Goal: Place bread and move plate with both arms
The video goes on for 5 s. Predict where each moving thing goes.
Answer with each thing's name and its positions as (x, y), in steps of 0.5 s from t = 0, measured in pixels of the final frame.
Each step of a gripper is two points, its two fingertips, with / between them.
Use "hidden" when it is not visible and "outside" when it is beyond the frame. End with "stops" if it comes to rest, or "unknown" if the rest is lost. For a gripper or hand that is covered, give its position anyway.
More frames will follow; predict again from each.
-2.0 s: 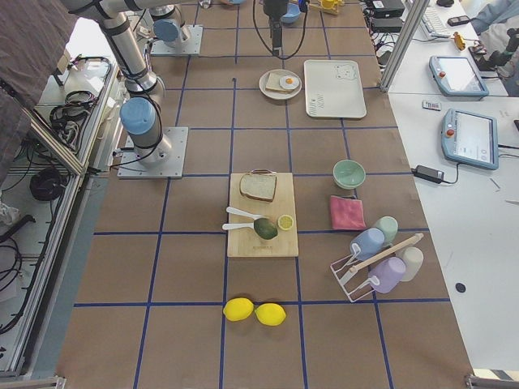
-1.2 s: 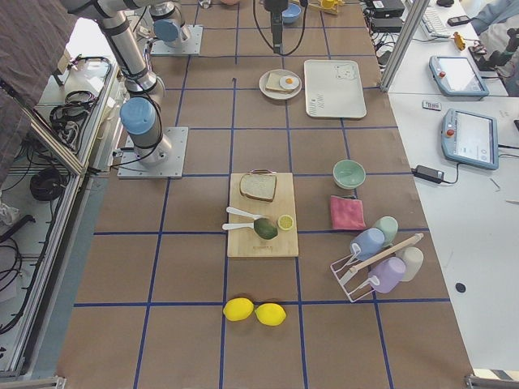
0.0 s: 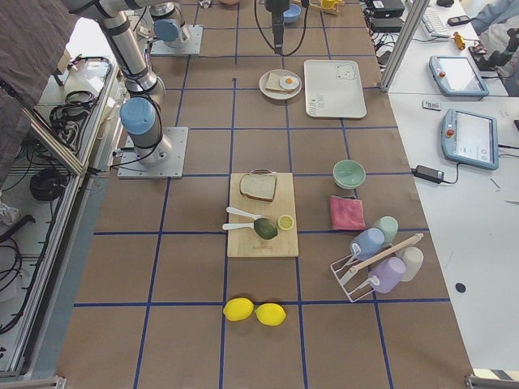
robot's right gripper: (278, 38)/(278, 53) (279, 38)/(281, 53) (289, 49)/(290, 65) (285, 107)/(280, 124) (270, 152)/(262, 168) (265, 160)/(259, 177) (265, 168)/(259, 183) (266, 172)/(260, 185) (263, 177)/(260, 184) (261, 179)/(260, 181) (262, 176)/(261, 178)

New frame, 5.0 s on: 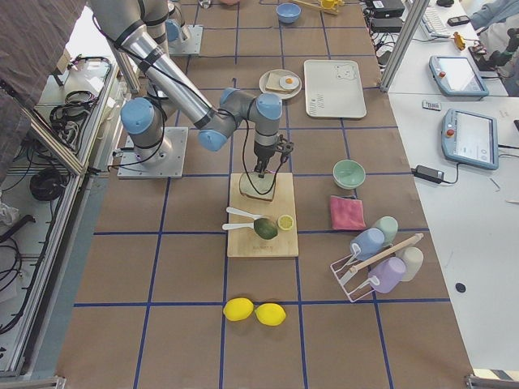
bread slice: (257, 185) (271, 151) (284, 116) (284, 102) (284, 88) (284, 75) (281, 76) stops
robot's left gripper: outside outside outside outside outside outside outside outside outside outside outside/(275, 4)
robot's right gripper: (262, 175)/(261, 177) (270, 155)/(269, 156) (288, 106)/(288, 107) (290, 80)/(290, 81) (286, 69)/(286, 70) (286, 67)/(286, 68) (283, 67)/(283, 68) (282, 67)/(282, 68) (287, 58)/(282, 67) (295, 55)/(291, 69) (296, 59)/(295, 73)

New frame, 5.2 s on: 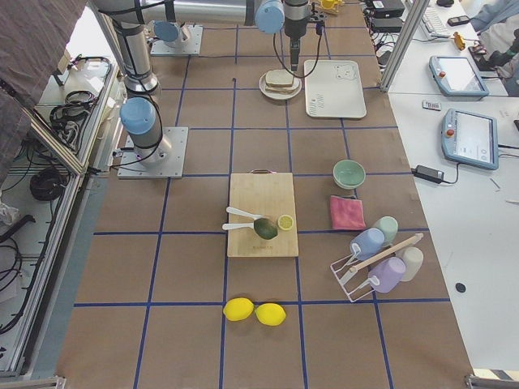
bread slice: (280, 78) (280, 78) (280, 78) (280, 78) (280, 78) (282, 77) (285, 75) (287, 73) (297, 66) (314, 62) (323, 70)
white plate with bread and fried egg: (280, 84) (280, 84) (280, 84) (280, 84) (280, 84) (282, 83) (285, 81) (289, 79) (299, 71) (317, 67) (325, 76)
robot's left gripper: (279, 3)/(279, 12) (283, 30)/(284, 38) (284, 49)/(285, 55) (284, 61)/(285, 66) (283, 68)/(283, 73) (282, 70)/(283, 73) (283, 71)/(283, 72) (286, 66)/(286, 67) (296, 54)/(297, 55) (316, 53)/(316, 53) (331, 63)/(331, 63)
robot's right gripper: (295, 55)/(294, 70) (287, 46)/(286, 60) (285, 43)/(284, 57) (285, 44)/(284, 58) (285, 45)/(284, 59) (287, 44)/(287, 57) (289, 44)/(291, 57) stops

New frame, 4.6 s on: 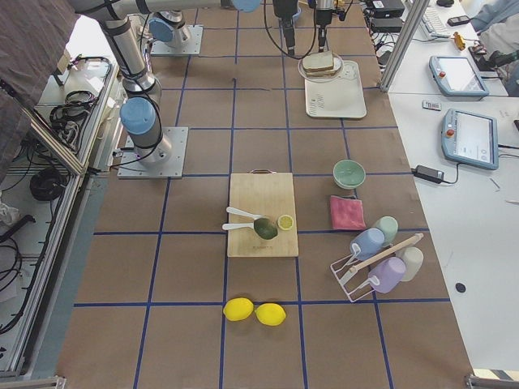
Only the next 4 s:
bread slice: (318, 61) (324, 73) (330, 85) stops
white plate with bread and fried egg: (320, 66) (326, 78) (332, 90) stops
robot's left gripper: (320, 54)/(320, 55) (331, 65)/(331, 66) (333, 72)/(333, 72) (333, 60)/(333, 64) (323, 27)/(323, 34) outside/(305, 4) outside outside outside

